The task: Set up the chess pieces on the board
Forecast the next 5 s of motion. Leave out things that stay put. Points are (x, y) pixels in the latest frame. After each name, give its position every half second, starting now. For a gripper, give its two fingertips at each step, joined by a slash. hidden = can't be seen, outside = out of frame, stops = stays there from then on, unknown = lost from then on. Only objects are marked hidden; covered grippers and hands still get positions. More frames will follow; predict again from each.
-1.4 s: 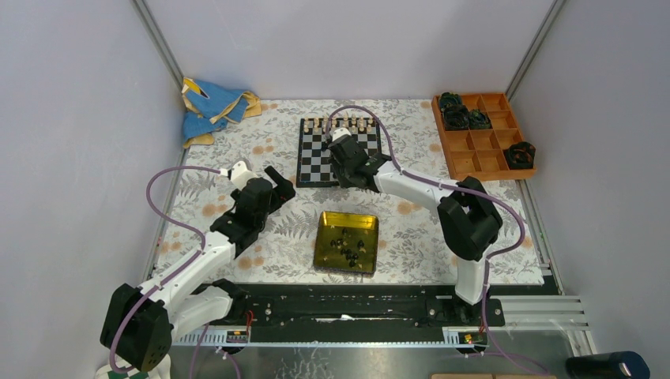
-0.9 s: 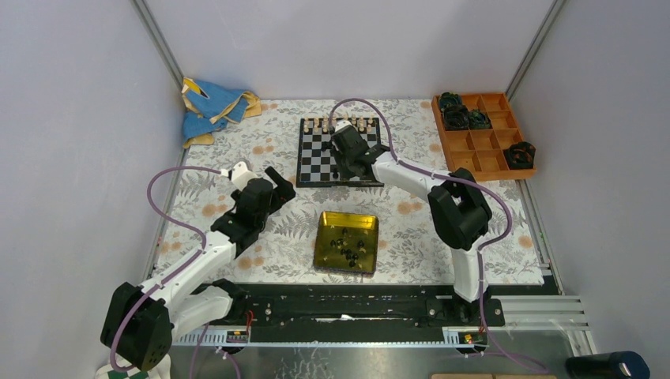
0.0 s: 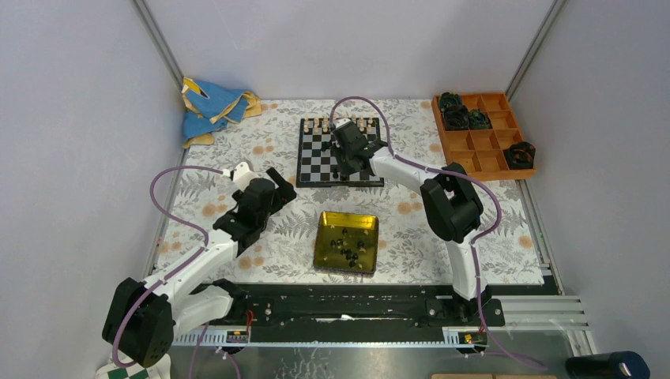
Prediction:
robot's left gripper: (269, 199)/(291, 185) (269, 200)/(292, 185) (269, 200)/(292, 186) (269, 197)/(292, 183) (285, 150)/(310, 136) (300, 123)/(318, 115) (317, 134)/(330, 132) (317, 137)/(328, 136) (311, 139)/(319, 138) stops
robot's right gripper: (344, 169)/(346, 168) (344, 169)/(347, 167) (341, 172)/(349, 169) (339, 162)/(351, 157) (346, 131)/(364, 127) (370, 123)/(385, 124) (378, 124)/(390, 125) stops

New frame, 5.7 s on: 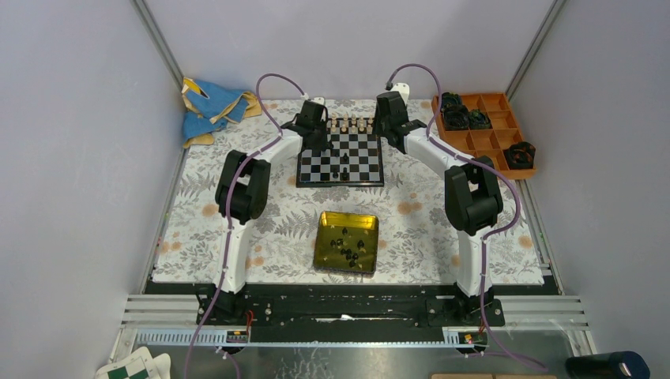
black chess rook: (323, 146) (321, 147) hidden hidden hidden (305, 177) stops
robot's left gripper: (317, 143)/(321, 143) (317, 142)/(319, 142) (309, 141)/(311, 140) (301, 165)/(303, 165) (302, 172)/(304, 172) (303, 172)/(305, 172) (302, 172)/(306, 172) (297, 170)/(309, 169) (305, 140)/(317, 138) (318, 143)/(329, 141) (323, 137)/(336, 135)

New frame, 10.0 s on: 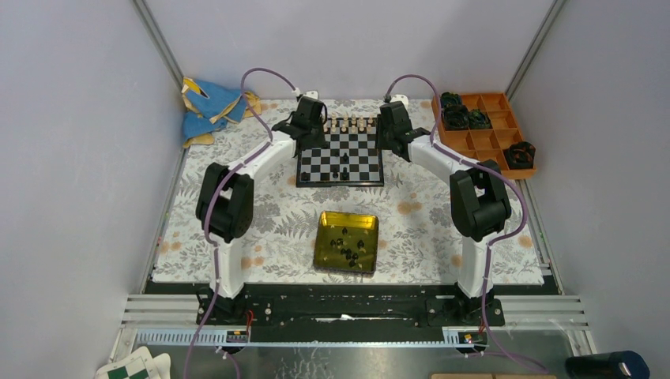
robot's left gripper: (316, 140)/(318, 140) (310, 167)/(312, 167) (320, 171)/(321, 171) (325, 172)/(327, 172) (324, 171)/(325, 171) (322, 171)/(326, 171) (320, 171)/(327, 171) (316, 150)/(332, 150) (312, 138)/(322, 137) (314, 141)/(324, 140) (316, 143)/(326, 142)

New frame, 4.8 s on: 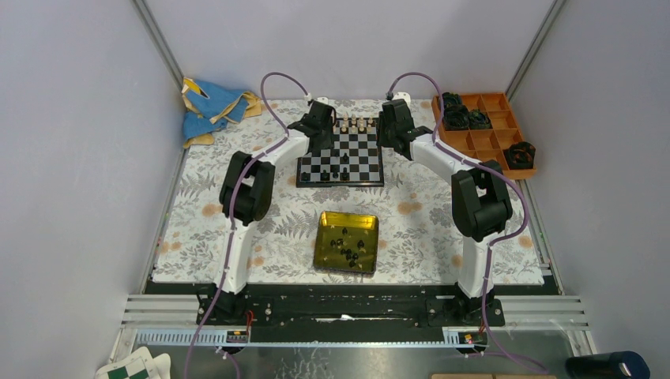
robot's left gripper: (315, 143)/(324, 142) (317, 142)/(326, 141) (319, 140)/(324, 139) (320, 138)/(321, 138) (312, 144)/(313, 144) (303, 154)/(303, 154) (300, 163)/(300, 163) (301, 163)/(302, 162) (304, 163)/(304, 163) (296, 162)/(307, 161) (303, 147)/(315, 146)

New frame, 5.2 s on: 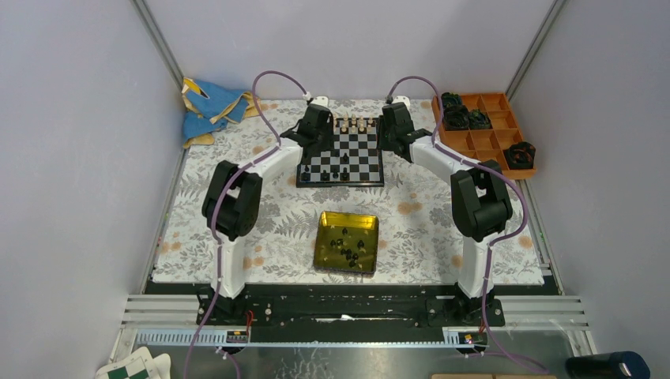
black chess pawn: (335, 153) hidden hidden hidden hidden hidden hidden hidden hidden hidden (315, 168)
robot's left gripper: (316, 141)/(328, 141) (331, 143)/(342, 144) (332, 144)/(342, 144) (331, 144)/(340, 145) (330, 147)/(338, 147) (332, 148)/(335, 148) (333, 148)/(333, 148) (323, 148)/(323, 148) (315, 158)/(315, 158) (312, 164)/(312, 164) (310, 164)/(310, 164)

